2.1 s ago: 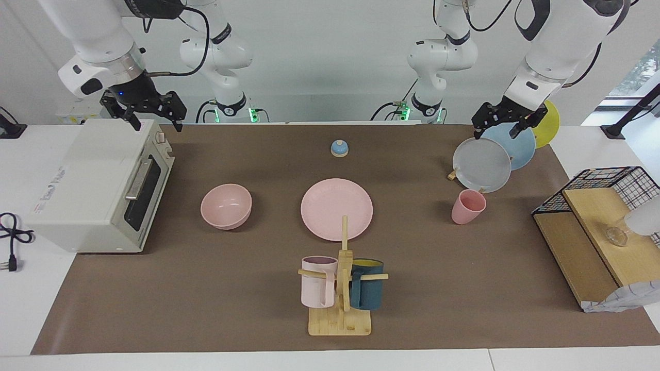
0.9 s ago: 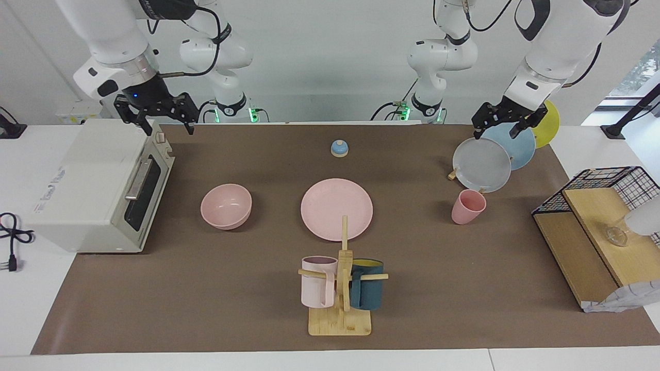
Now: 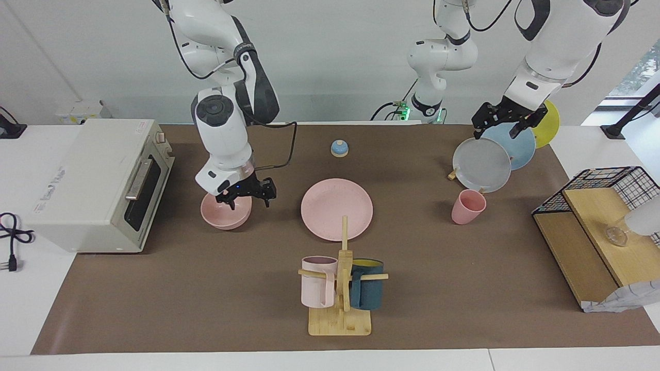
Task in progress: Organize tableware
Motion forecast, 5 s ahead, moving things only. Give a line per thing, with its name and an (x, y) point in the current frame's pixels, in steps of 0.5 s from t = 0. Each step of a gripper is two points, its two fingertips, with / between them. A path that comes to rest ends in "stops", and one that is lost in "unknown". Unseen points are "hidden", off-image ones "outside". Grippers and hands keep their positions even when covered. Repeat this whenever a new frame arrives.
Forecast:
pink bowl: (226, 206) (226, 206) (226, 206) (227, 206) (234, 204) (268, 194) (328, 194) (335, 199) stops
robot's left gripper: (478, 137)/(511, 136) (478, 137)/(511, 136) (478, 137)/(511, 136) (473, 149)/(505, 147) (469, 151)/(500, 149) (469, 151)/(500, 149) (459, 191)/(489, 189) (452, 205)/(480, 202) (447, 204)/(473, 201) (450, 206)/(461, 205) (458, 204)/(459, 204)
robot's right gripper: (238, 207)/(266, 205) (240, 204)/(265, 203) (245, 205)/(261, 204) (249, 206)/(252, 206) (260, 201)/(261, 201) (318, 191)/(319, 191) (352, 194)/(353, 194) (359, 200)/(361, 200) (357, 201)/(358, 201) (350, 203)/(364, 203) (325, 190)/(356, 191)

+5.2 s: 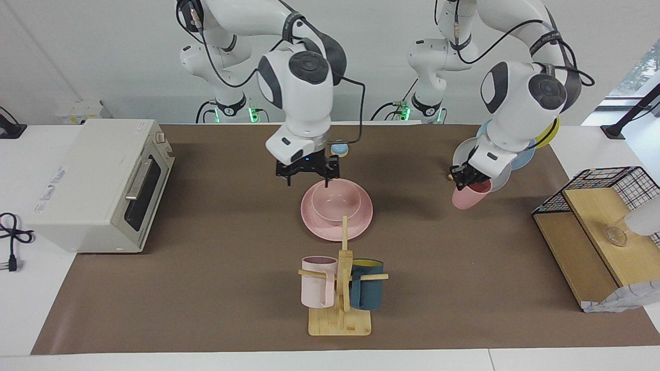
small pink cup: (470, 193) (422, 175) (362, 179) (341, 189) (337, 197) stops
robot's left gripper: (460, 192)/(461, 192) (390, 165)/(392, 165) (336, 177)/(338, 177) (325, 192)/(327, 192) (322, 200)/(324, 199) (324, 202)/(325, 202) (322, 205)/(330, 203) (315, 204)/(343, 196) (375, 170)/(406, 164) (467, 158)/(499, 156) (463, 152)/(494, 151)
robot's right gripper: (291, 183)/(325, 185) (202, 158)/(240, 160) (165, 148)/(203, 149) (166, 146)/(203, 147) (162, 147)/(198, 148) (157, 147)/(193, 148) (149, 146)/(185, 148) (143, 147)/(179, 149) (134, 147)/(171, 148) stops

